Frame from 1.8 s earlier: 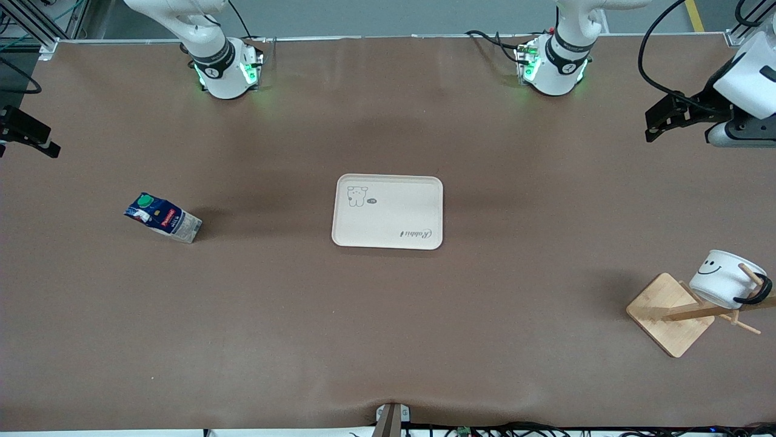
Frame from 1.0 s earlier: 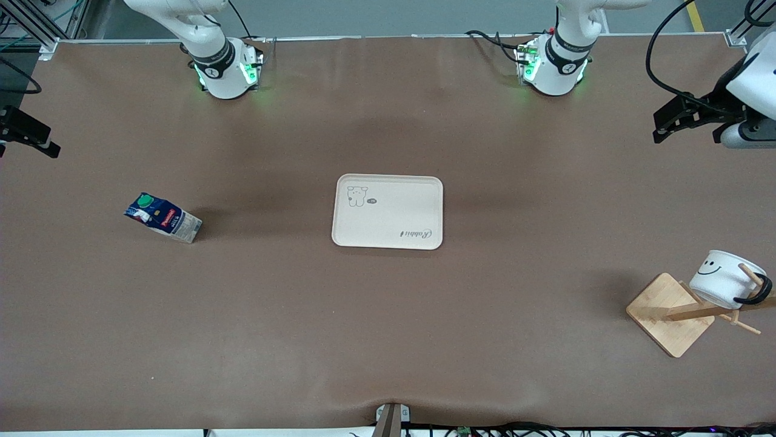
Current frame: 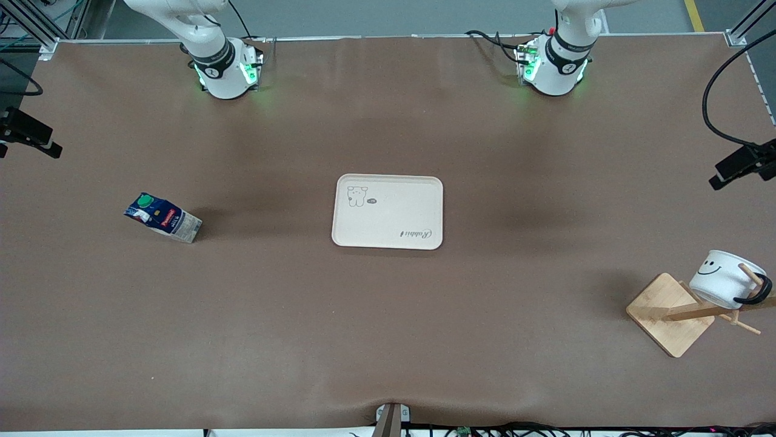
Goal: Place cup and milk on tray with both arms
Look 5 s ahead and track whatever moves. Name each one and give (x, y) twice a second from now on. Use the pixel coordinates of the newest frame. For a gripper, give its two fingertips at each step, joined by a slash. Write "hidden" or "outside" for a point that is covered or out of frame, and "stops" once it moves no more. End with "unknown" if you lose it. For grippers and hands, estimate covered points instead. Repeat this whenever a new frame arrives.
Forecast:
white smiley mug: (729, 279) (729, 279) (729, 279) (729, 281) (729, 284) (722, 279) (700, 262) (646, 245) (564, 225) (494, 203) (454, 192)
robot's left gripper: (714, 186)/(760, 177) (702, 220)/(743, 214) (716, 247)/(753, 243) (708, 266)/(738, 262) (712, 272)/(721, 271) (706, 275)/(710, 275) (679, 251)/(683, 251) (632, 233)/(636, 233) (549, 218)/(552, 218) (477, 195)/(480, 194) (440, 179)/(443, 177)
robot's right gripper: (7, 153)/(58, 153) (10, 158)/(61, 159) (19, 168)/(68, 168) (31, 183)/(79, 183) (57, 198)/(101, 199) (66, 198)/(107, 200) (73, 203)/(111, 207) (105, 199)/(139, 207) (122, 193)/(152, 206) (137, 199)/(157, 207) (126, 191)/(147, 198)

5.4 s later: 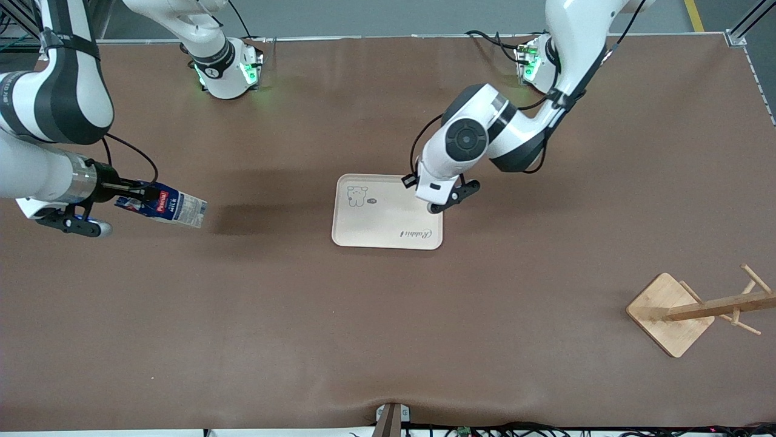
blue milk carton: (165, 205) (201, 198) (264, 193) (312, 191) (331, 194) (350, 196) stops
robot's left gripper: (417, 177)/(420, 175) (407, 195)/(409, 193) (407, 203)/(410, 201) (401, 215)/(420, 202) (413, 229)/(441, 210) (467, 230)/(500, 212) (543, 211)/(585, 198) (610, 201)/(655, 190) (642, 188)/(690, 175) (663, 161)/(716, 151) (674, 136)/(729, 133)
robot's right gripper: (136, 188)/(156, 193) (174, 181)/(195, 184) (245, 177)/(265, 180) (296, 176)/(316, 177) (328, 180)/(347, 182) (331, 182)/(353, 184) (323, 187)/(359, 190) (276, 198)/(316, 206) (198, 197)/(242, 209) (91, 179)/(140, 182) (36, 181)/(86, 178)

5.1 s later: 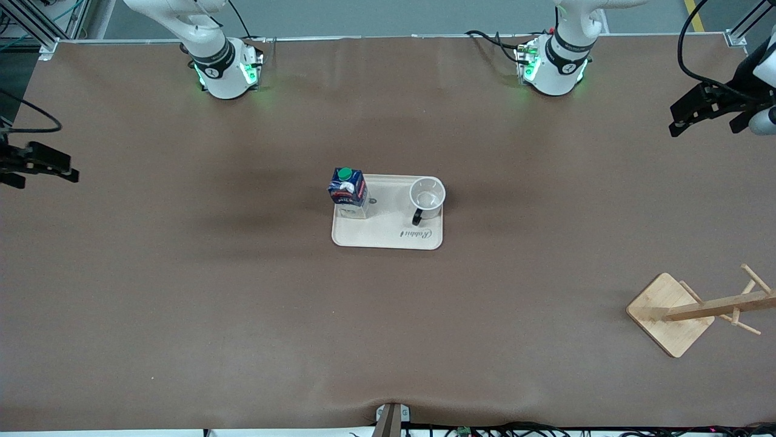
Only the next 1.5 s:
robot's left gripper: (673, 133)/(728, 130) (663, 127)/(719, 125) (656, 151)/(710, 150) (650, 153)/(704, 152)
robot's right gripper: (26, 183)/(76, 177) (12, 178)/(61, 169) (22, 169)/(71, 171) (13, 168)/(63, 170)

